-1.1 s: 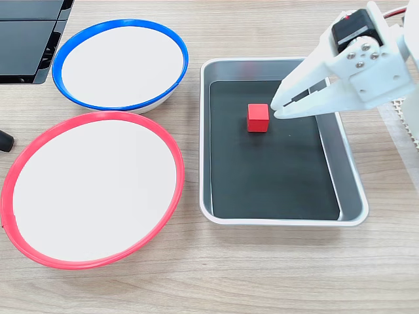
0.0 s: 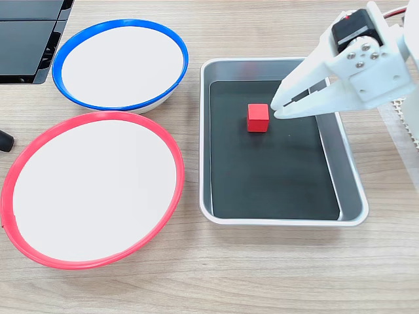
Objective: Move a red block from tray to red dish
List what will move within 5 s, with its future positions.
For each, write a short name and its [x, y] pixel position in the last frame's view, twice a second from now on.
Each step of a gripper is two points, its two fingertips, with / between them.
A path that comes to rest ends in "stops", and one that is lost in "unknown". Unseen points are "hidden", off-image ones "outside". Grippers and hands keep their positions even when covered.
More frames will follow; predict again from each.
red block: [258, 118] [258, 118] [258, 118] [258, 118] [266, 116] [253, 92] [175, 99] [97, 173] [74, 197] stops
gripper: [280, 72]/[280, 73] [284, 70]/[285, 70] [292, 29]/[295, 31] [263, 98]/[295, 98] [263, 125]/[291, 119] [276, 112]/[285, 111] [127, 81]/[142, 86] [83, 174]/[96, 172] [36, 122]/[75, 126] outside [282, 70]/[282, 71]

